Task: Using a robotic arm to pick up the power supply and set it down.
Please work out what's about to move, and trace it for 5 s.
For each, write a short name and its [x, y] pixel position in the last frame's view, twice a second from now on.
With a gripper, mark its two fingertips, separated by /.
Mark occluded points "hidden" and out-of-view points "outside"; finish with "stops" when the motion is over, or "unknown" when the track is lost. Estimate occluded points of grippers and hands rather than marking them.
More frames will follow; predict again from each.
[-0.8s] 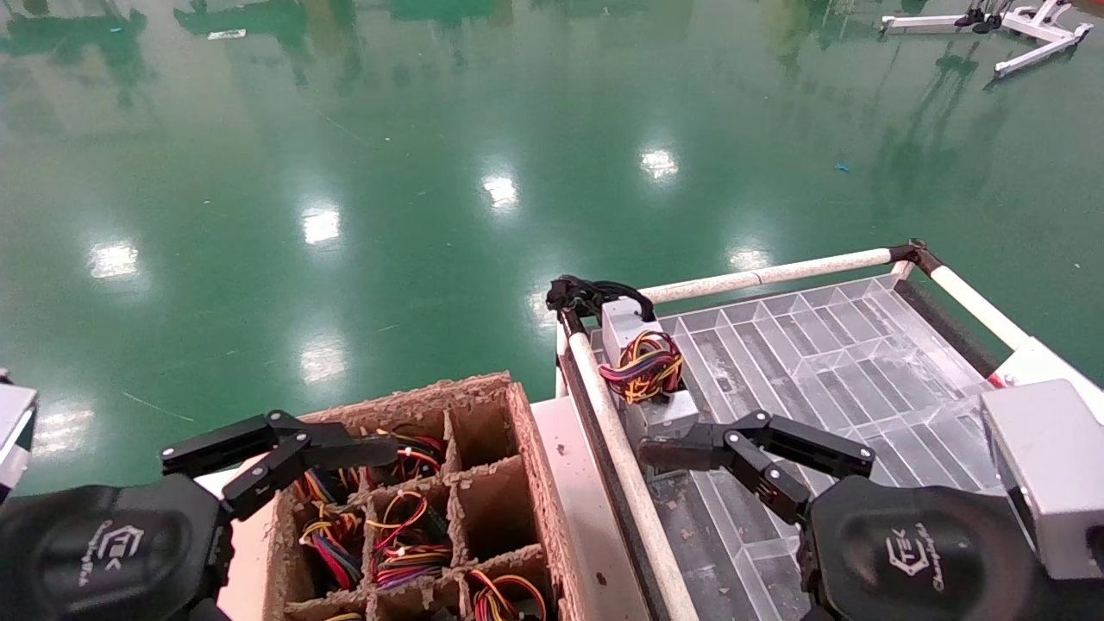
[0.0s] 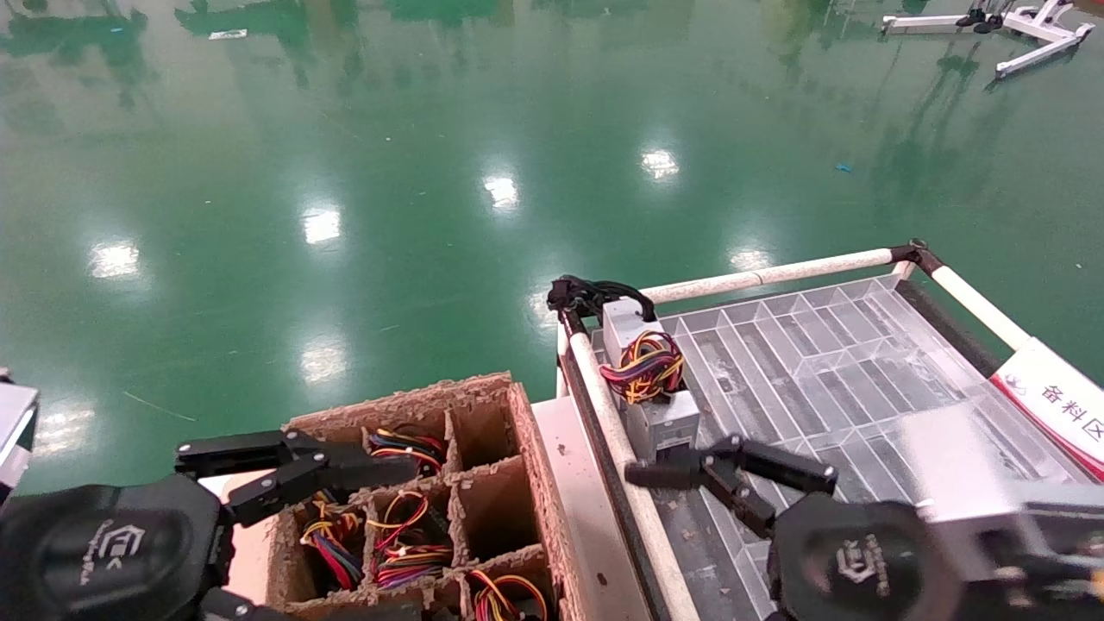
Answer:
power supply with colored wires: [509, 609] [509, 609] [509, 609] [509, 609] [509, 609] [508, 606] [504, 535] [571, 409] [665, 396] [686, 439] [668, 457]
robot's left gripper: [405, 619]/[407, 462] [423, 572]/[422, 493] [428, 540]/[428, 520] [428, 535]/[428, 525] [428, 536]/[428, 524] [426, 557]/[425, 505] [411, 606]/[412, 470] outside/[398, 452] outside/[394, 447] stops
robot's right gripper: outside/[635, 517] outside/[580, 559] outside/[527, 573] outside/[511, 597] outside [520, 615]/[521, 608] [519, 484]/[520, 478] [593, 296]/[594, 291] [698, 289]/[699, 285] [691, 381]/[692, 378] [664, 396]/[665, 392]

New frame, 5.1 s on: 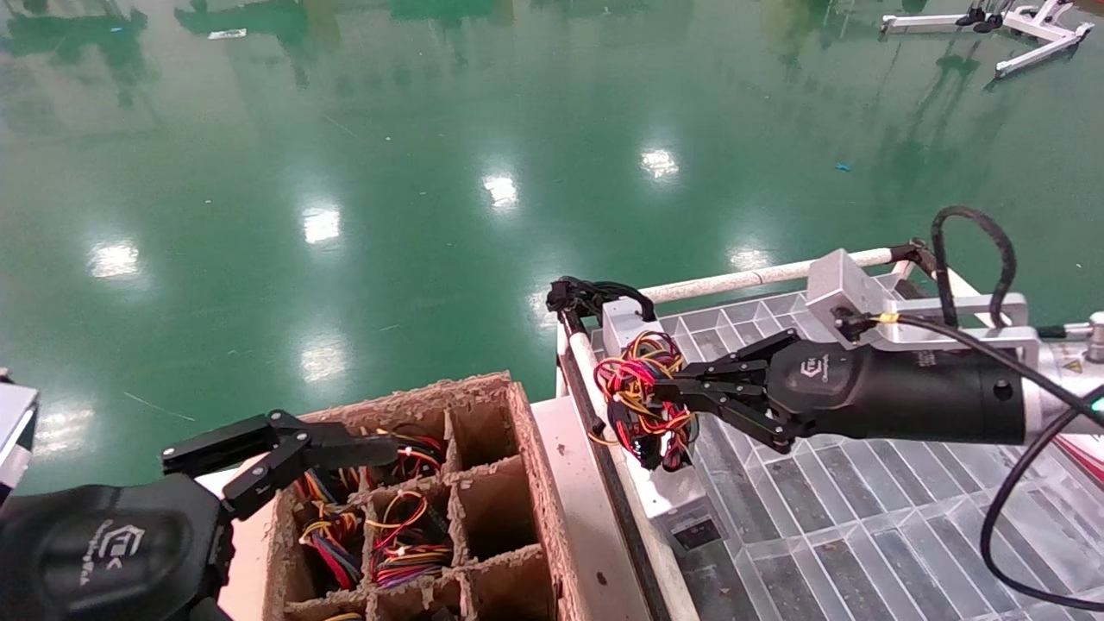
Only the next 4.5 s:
power supply with colored wires: [664, 461] [676, 467] [693, 476] [689, 480] stops
robot's right gripper: [664, 396]/[664, 393] [688, 404]/[689, 401] [715, 411]/[716, 408] [715, 413]/[719, 402] [716, 396]/[730, 364] [705, 409]/[725, 353] [689, 443]/[708, 365] [673, 506]/[684, 402] outside/[656, 476] outside/[649, 503]

